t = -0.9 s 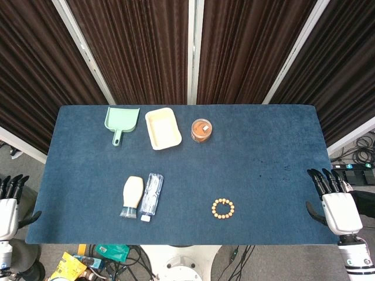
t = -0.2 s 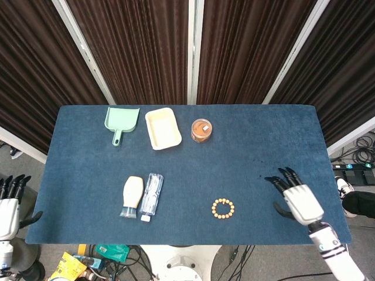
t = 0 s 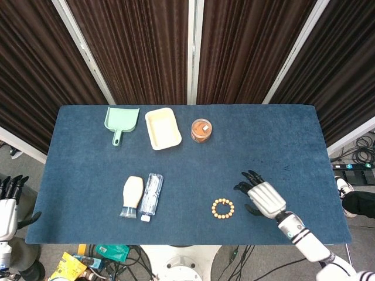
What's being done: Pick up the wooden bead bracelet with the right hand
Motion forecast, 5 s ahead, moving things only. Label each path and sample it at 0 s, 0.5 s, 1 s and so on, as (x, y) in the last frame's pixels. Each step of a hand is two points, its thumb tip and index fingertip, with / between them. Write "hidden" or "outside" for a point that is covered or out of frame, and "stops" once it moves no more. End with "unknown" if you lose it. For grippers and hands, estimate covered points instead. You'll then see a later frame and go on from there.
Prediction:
wooden bead bracelet: (223, 208) (223, 208) (222, 208) (233, 185) (254, 166) (261, 171) (254, 170) (247, 168) stops
left robot hand: (41, 212)/(29, 177) (39, 212)/(25, 177) (37, 214)/(25, 178) (41, 211)/(29, 175) (45, 209)/(34, 174) (48, 209)/(38, 174) (49, 210)/(40, 174) stops
right robot hand: (246, 205)/(234, 188) (217, 202)/(209, 196) (214, 207)/(207, 203) (233, 186)/(229, 181) (258, 169)/(254, 164) (264, 171)/(259, 170) (259, 168)/(250, 170) (255, 167)/(245, 165) (251, 164)/(242, 163) (250, 161)/(240, 163) (251, 160)/(240, 165)

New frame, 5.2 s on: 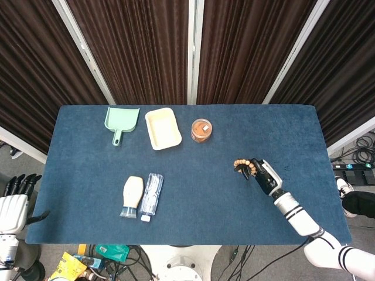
right robot hand: (251, 160)/(240, 166) (250, 166)/(240, 165) (250, 161)/(240, 164) (251, 160)/(242, 159) (250, 157)/(241, 162) (250, 158)/(241, 162) (255, 158)/(243, 162) (258, 159)/(245, 161) (258, 159)/(245, 161) (257, 157)/(244, 159) (254, 157)/(243, 158)

